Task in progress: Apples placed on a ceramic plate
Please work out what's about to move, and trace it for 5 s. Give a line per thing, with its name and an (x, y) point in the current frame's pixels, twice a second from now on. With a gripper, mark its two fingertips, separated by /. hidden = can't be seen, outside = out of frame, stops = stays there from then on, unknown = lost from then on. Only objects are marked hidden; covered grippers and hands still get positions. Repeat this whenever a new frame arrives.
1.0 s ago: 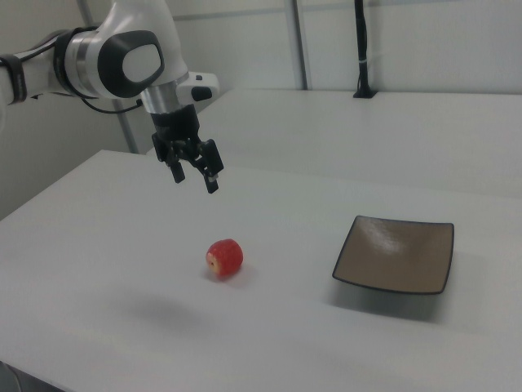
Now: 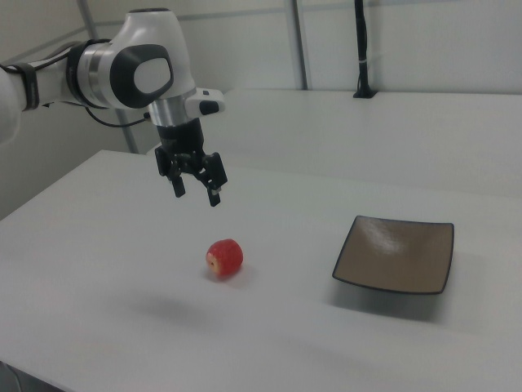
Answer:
red apple: (224, 258) (224, 258) (224, 258) (224, 258) (227, 256) (232, 253) (269, 227) (319, 222) (360, 225) (364, 236) (370, 245)
gripper: (216, 204)/(184, 197) (239, 223)/(202, 223) (239, 236)/(202, 238) (242, 246)/(207, 247) (242, 253)/(207, 254) (240, 254)/(215, 255) (276, 225)/(252, 225) (340, 213)/(314, 211) (369, 222)/(341, 220) (371, 218)/(336, 216) (351, 220)/(315, 217)

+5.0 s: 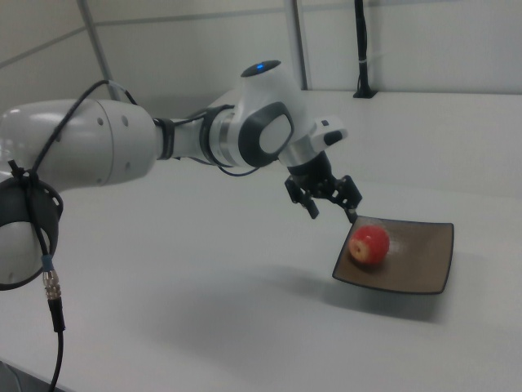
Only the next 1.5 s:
red apple: (369, 245) (380, 246) (391, 248) (402, 249)
gripper: (354, 220)/(319, 217) (288, 201)/(257, 191) (237, 182)/(211, 171) (228, 185)/(201, 173)

